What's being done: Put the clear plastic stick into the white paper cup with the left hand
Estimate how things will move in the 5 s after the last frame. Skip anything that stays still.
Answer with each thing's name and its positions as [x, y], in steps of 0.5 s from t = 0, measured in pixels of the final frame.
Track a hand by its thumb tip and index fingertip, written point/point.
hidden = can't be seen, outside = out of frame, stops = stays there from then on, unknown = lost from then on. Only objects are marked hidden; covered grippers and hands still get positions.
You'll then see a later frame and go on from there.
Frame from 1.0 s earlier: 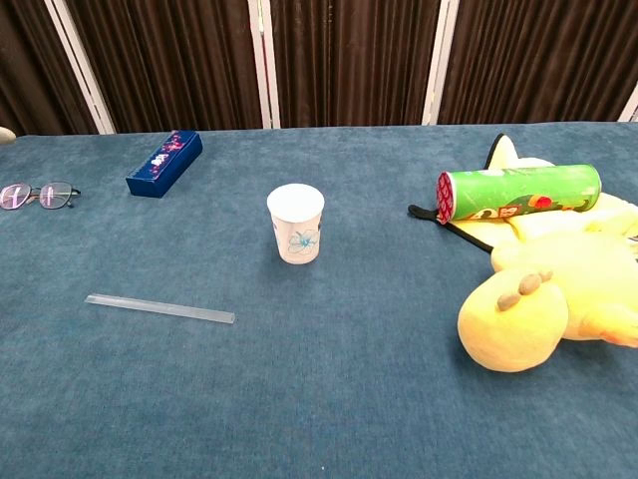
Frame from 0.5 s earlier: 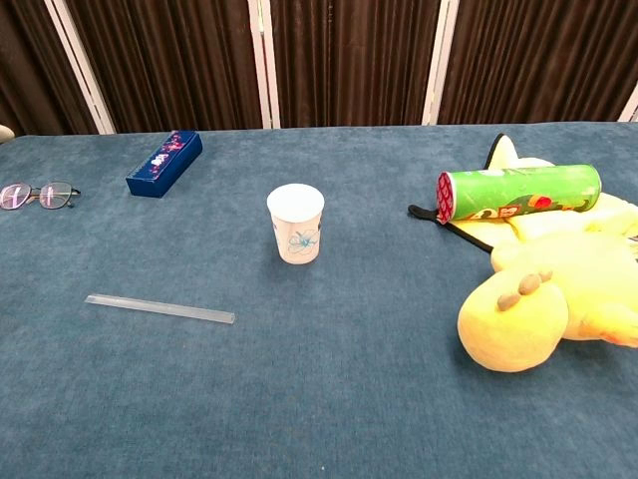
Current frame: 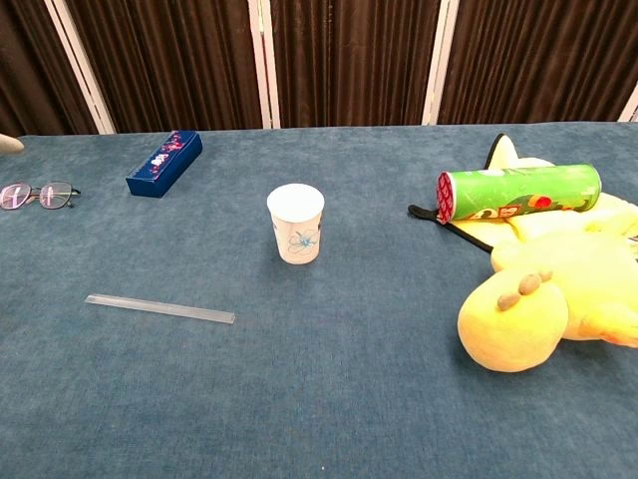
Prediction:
clear plastic stick: [159, 308] [159, 308] [159, 308] [159, 308] [159, 308] [159, 308] [160, 308] [161, 307] [164, 298] [181, 259] [243, 177]
left robot hand: [22, 147]/[0, 100] [34, 258]/[55, 217] [111, 286]/[130, 255] [141, 309]/[155, 285] [136, 310]/[149, 290] [142, 313]/[151, 296] [164, 317]/[173, 300] [182, 317]/[190, 303] [194, 309]/[200, 298] [211, 266]/[216, 253] [263, 168]/[265, 154]

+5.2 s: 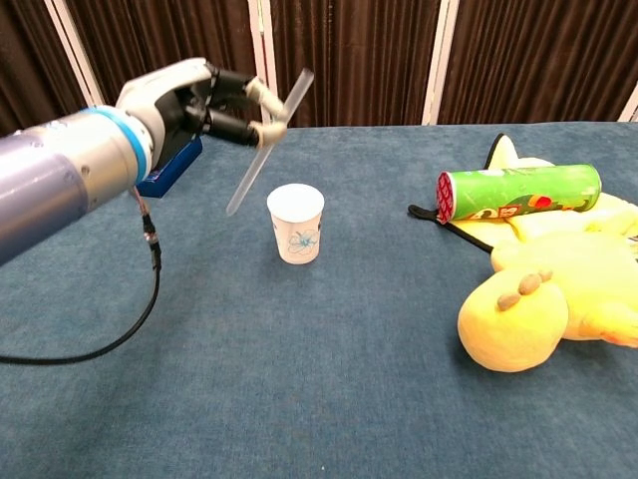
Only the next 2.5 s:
clear plastic stick: [268, 144] [289, 115] [301, 137] [309, 182] stops
left robot hand: [284, 129]/[284, 114] [303, 96]/[302, 84] [311, 120]/[308, 108] [295, 148]/[299, 126] [269, 168]/[278, 141] [123, 243]/[158, 169]

